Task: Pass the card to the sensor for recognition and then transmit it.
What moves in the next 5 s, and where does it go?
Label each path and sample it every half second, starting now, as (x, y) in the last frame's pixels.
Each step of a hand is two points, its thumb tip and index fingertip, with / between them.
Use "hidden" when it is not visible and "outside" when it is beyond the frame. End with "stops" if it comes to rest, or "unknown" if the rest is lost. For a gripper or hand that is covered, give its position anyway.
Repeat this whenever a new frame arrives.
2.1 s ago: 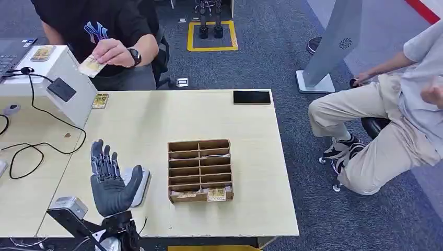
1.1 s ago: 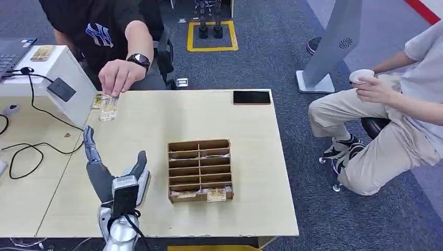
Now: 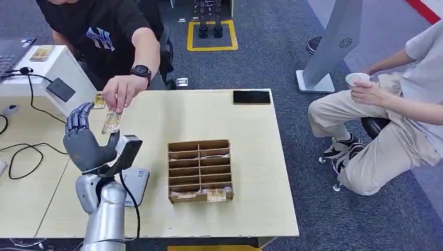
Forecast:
yellow printed card: (112, 121) (107, 119) (107, 119) (109, 133) (112, 147) (118, 167) (123, 174) (127, 175) (129, 174) (132, 168) (132, 153)
white card reader: (134, 187) (134, 187) (134, 187) (135, 185) (136, 184) (136, 182) (131, 179) stops
robot hand: (116, 131)/(92, 104) (106, 123)/(103, 118) (107, 123)/(105, 119) (110, 136)/(108, 131) (113, 149)/(111, 143) (118, 170)/(116, 165) (121, 178)/(119, 173) (124, 180)/(122, 175) (128, 179)/(126, 175) (129, 175)/(126, 171) (127, 164)/(122, 159)
human hand with watch on the left: (112, 105)/(111, 110) (111, 98)/(105, 100) (134, 159)/(142, 176) (130, 159)/(136, 174) (126, 159)/(131, 171) (123, 157)/(126, 168) (121, 153)/(121, 164) (122, 154)/(120, 164) (123, 154)/(121, 164) (124, 154)/(123, 164) (127, 148)/(126, 157)
human hand holding white controller on the right: (361, 82)/(350, 87) (370, 76)/(359, 82) (368, 119)/(356, 123) (364, 127)/(353, 132) (360, 135)/(350, 142) (357, 140)/(347, 147) (358, 138)/(347, 145) (358, 136)/(348, 144) (376, 107)/(362, 113) (392, 78)/(375, 83) (397, 62)/(379, 68)

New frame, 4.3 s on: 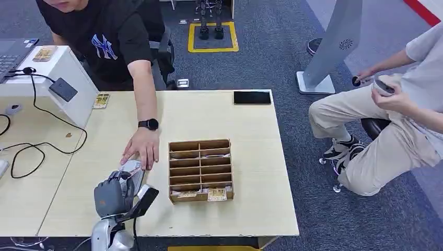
yellow printed card: (131, 173) (133, 161) (131, 135) (129, 106) (127, 76) (112, 90) (100, 101) stops
robot hand: (129, 179)/(127, 174) (128, 170)/(123, 166) (128, 149)/(119, 143) (128, 125)/(115, 117) (128, 101)/(111, 90) (122, 111)/(88, 97) (116, 124)/(66, 107) (109, 149)/(44, 125) (105, 154)/(27, 128) (105, 157)/(17, 127) (82, 177)/(8, 130)
human hand with watch on the left: (123, 155)/(121, 164) (126, 154)/(125, 163) (129, 130)/(128, 139) (132, 100)/(131, 108) (136, 71)/(134, 78) (113, 85)/(111, 94) (94, 93)/(92, 106) (92, 83)/(92, 99) (113, 104)/(114, 113) (155, 141)/(159, 141) (166, 156)/(173, 149)
human hand holding white controller on the right: (390, 85)/(373, 91) (395, 67)/(378, 72) (396, 59)/(379, 68) (396, 53)/(378, 67) (396, 47)/(378, 67) outside outside outside outside outside outside

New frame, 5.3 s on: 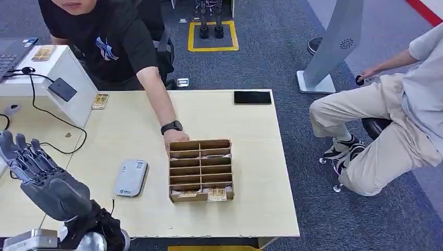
robot hand: (61, 202)/(6, 132) (27, 200)/(6, 134) (27, 200)/(6, 134) (24, 187)/(23, 130) (24, 187)/(22, 130) (24, 187)/(22, 130) (36, 194)/(8, 132) (68, 173)/(4, 134) (88, 159)/(4, 135) (93, 156)/(4, 135) (92, 156)/(4, 135)
human hand with watch on the left: (168, 154)/(175, 148) (167, 148)/(174, 144) (165, 137)/(171, 136) stops

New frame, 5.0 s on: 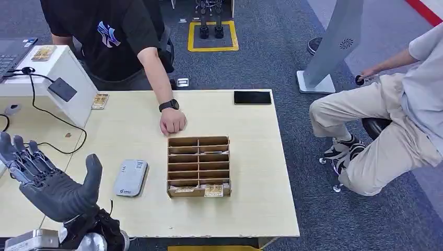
robot hand: (92, 156)/(4, 135) (92, 156)/(5, 136) (93, 156)/(5, 136) (74, 173)/(8, 136) (46, 191)/(12, 135) (56, 185)/(22, 135) (100, 175)/(60, 138) (155, 192)/(133, 146) (199, 205)/(192, 153) (199, 199)/(195, 153) (199, 196)/(196, 154)
human hand with watch on the left: (165, 135)/(170, 132) (165, 134)/(170, 132) (152, 135)/(159, 139) (157, 137)/(160, 139) (158, 140)/(162, 139) (158, 141)/(163, 139) (159, 142)/(163, 139) (160, 143)/(165, 141) (163, 145)/(168, 143) (167, 148)/(173, 144) (168, 148)/(175, 142)
human hand holding white controller on the right: outside outside outside outside outside outside (435, 64)/(426, 75) (423, 69)/(411, 75) (411, 73)/(399, 75) (403, 76)/(392, 79) (396, 78)/(386, 82)

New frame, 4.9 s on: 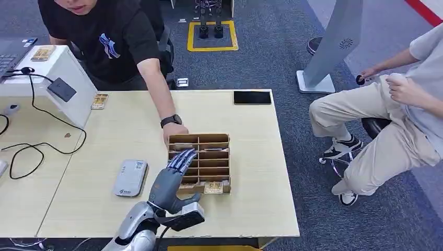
cardboard divider box: (199, 164) (202, 162) (204, 162) (209, 164) (211, 167) (210, 168) (209, 176) (208, 178) stops
yellow printed card: (185, 187) (189, 186) (192, 186) (196, 187) (197, 189) (192, 185) (192, 188) (192, 190) (186, 186) (177, 174) (166, 154)
yellow printed card: (213, 187) (218, 185) (221, 185) (226, 188) (226, 191) (224, 193) (223, 202) (222, 205) (224, 207) stops
robot hand: (199, 196)/(196, 153) (201, 196)/(196, 155) (204, 197)/(199, 158) (201, 196)/(196, 158) (199, 196)/(193, 159) (194, 191)/(189, 170) (189, 191)/(189, 180) (188, 191)/(190, 182) (176, 181)/(178, 174) (165, 168)/(168, 163) (152, 151)/(155, 144)
human hand with watch on the left: (167, 148)/(174, 142) (170, 148)/(177, 142) (173, 149)/(180, 142) (177, 149)/(184, 143) (179, 150)/(186, 144) (179, 150)/(186, 144) (177, 149)/(186, 146) (177, 149)/(186, 147) (179, 149)/(186, 148) (173, 140)/(178, 143) (170, 127)/(173, 133)
human hand holding white controller on the right: (397, 78)/(387, 81) (393, 82)/(384, 87) (387, 85)/(379, 90) (383, 87)/(375, 93) (381, 89)/(374, 95) (380, 90)/(373, 96) (380, 91)/(372, 96) (382, 86)/(375, 91) (408, 66)/(392, 69) (411, 58)/(391, 60) (397, 50)/(378, 54)

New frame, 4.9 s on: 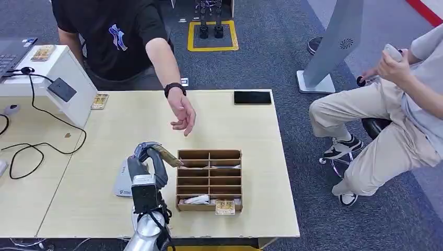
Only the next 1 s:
yellow printed card: (167, 155) (161, 150) (151, 120)
robot hand: (153, 152)/(156, 145) (147, 146)/(150, 140) (141, 120)/(142, 112)
human hand with watch on the left: (172, 123)/(174, 129) (165, 143)/(172, 150) (157, 121)/(158, 127)
human hand holding white controller on the right: (404, 51)/(384, 54) (370, 48)/(352, 55) (362, 52)/(344, 59)

